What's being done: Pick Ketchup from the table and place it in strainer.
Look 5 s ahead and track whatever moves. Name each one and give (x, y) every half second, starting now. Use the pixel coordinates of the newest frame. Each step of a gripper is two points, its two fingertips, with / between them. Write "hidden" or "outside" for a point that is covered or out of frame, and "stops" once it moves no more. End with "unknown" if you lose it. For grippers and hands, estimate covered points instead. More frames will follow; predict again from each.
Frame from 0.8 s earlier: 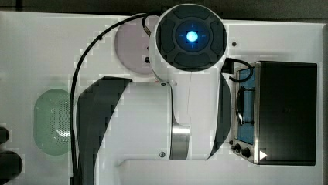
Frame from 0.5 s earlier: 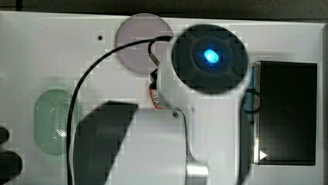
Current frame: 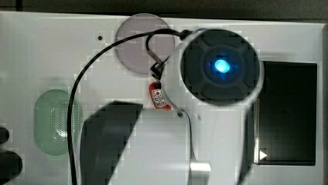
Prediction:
red ketchup bottle: (161, 101) hidden hidden hidden (161, 101) hidden hidden hidden (105, 107) (73, 111) hidden
gripper: (190, 102)/(163, 78) (186, 90)/(158, 87) (181, 93)/(156, 97) (179, 97)/(157, 103) (173, 100)/(153, 106) (167, 106)/(153, 110) (171, 106)/(156, 111) (164, 101)/(145, 106) (112, 111)/(91, 114) (65, 123)/(46, 123) (63, 125)/(41, 122)

